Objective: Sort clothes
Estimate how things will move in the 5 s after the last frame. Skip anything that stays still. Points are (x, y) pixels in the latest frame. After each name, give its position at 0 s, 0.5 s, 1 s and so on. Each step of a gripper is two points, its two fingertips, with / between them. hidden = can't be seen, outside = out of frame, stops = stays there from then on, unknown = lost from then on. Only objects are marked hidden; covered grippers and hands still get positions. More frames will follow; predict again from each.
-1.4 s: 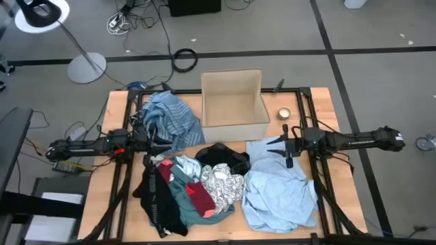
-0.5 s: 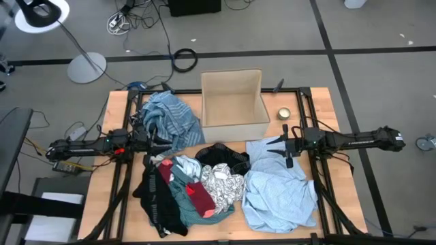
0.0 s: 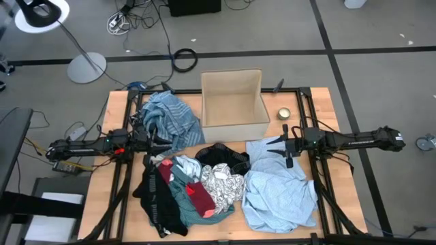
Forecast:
robot's right gripper: (267, 150)/(266, 144) (267, 150)/(266, 144) (267, 150)/(266, 144) (267, 150)/(266, 144) (267, 150)/(266, 144) (267, 150)/(266, 144) (267, 150)/(266, 144) (266, 149)/(266, 145) (266, 148)/(266, 144) (269, 146)/(269, 141) (277, 146)/(278, 141)

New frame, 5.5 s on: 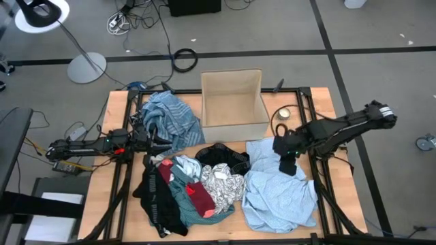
light blue garment: (277, 189) (277, 189) (277, 189) (278, 183) (273, 157) (252, 127) (236, 87) (232, 77) (232, 90) (231, 101) (229, 103)
robot's right gripper: (280, 162)/(281, 156) (276, 175)/(277, 169) (275, 179)/(276, 175) (287, 164)/(287, 164) (285, 133)/(285, 132) (260, 86)/(260, 86) (253, 18)/(253, 18) (231, 37)/(231, 36) (228, 61)/(228, 61) (233, 79)/(233, 79) (224, 97)/(226, 94)

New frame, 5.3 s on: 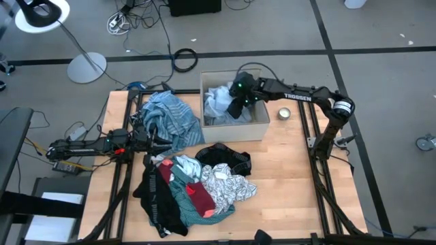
maroon sock: (200, 199) (200, 199) (200, 199) (200, 199) (200, 199) (200, 199) (200, 199) (201, 200) (205, 185) (214, 148) (223, 123)
robot's left gripper: (173, 144)/(172, 148) (173, 144)/(172, 148) (173, 144)/(172, 148) (172, 143)/(172, 147) (168, 130)/(168, 134) (184, 141)/(185, 146) (193, 164)/(194, 169) (193, 181)/(194, 185) (193, 185)/(193, 185) (203, 151)/(203, 151) (216, 93)/(216, 93)
robot's right gripper: (230, 108)/(234, 102) (236, 101)/(241, 94) (259, 94)/(262, 87) (274, 127)/(276, 120) (259, 149)/(260, 142) (261, 157)/(261, 150) (262, 160)/(261, 152) (263, 162)/(262, 155) (262, 161)/(261, 154) stops

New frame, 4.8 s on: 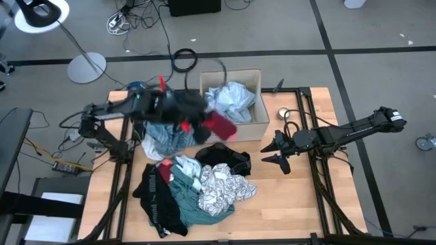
blue striped garment: (171, 122) (171, 122) (171, 122) (171, 122) (171, 122) (171, 123) (173, 125) (176, 123) (187, 108) (203, 104) (221, 105)
robot's left gripper: (212, 114)/(212, 114) (221, 84)/(222, 86) (213, 86)/(217, 91) (176, 94)/(181, 99) (157, 107)/(162, 109) (160, 108)/(166, 110) (174, 118)/(175, 118) (174, 108)/(175, 108) (185, 80)/(185, 80) (213, 45)/(213, 45) (228, 62)/(228, 62)

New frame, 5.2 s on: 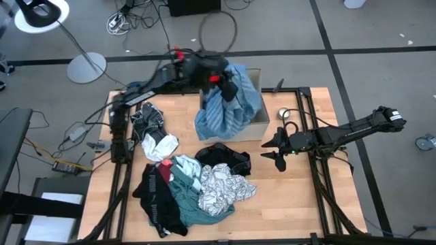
blue striped garment: (228, 105) (225, 114) (226, 115) (227, 113) (228, 112) (228, 110) (228, 108) (229, 107) (230, 106) stops
robot's left gripper: (233, 76)/(233, 76) (239, 99)/(239, 99) (237, 109)/(239, 111) (237, 101)/(239, 103) (228, 100)/(230, 102) (225, 110)/(227, 111) (222, 108)/(224, 109) (231, 93)/(232, 94) (228, 106)/(230, 107) (223, 115)/(225, 116) (226, 112)/(228, 113)

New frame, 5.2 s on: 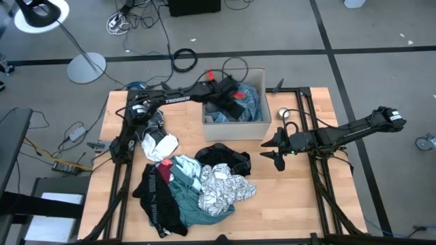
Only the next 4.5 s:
black underwear: (224, 159) (224, 159) (224, 159) (224, 159) (224, 159) (224, 159) (224, 159) (225, 159) (229, 154) (238, 129)
robot's left gripper: (234, 105)/(235, 107) (246, 102)/(247, 104) (237, 115)/(238, 118) (234, 132)/(235, 136) (210, 136)/(211, 139) (188, 141)/(188, 144) (184, 143)/(185, 146) (185, 147)/(186, 149) stops
robot's right gripper: (260, 154)/(261, 146) (261, 157)/(262, 149) (257, 162)/(258, 154) (254, 165)/(253, 157) (254, 166)/(254, 158) (249, 163)/(250, 154) (249, 165)/(249, 164) (249, 161)/(249, 161) (247, 137)/(247, 137) (240, 92)/(240, 92)

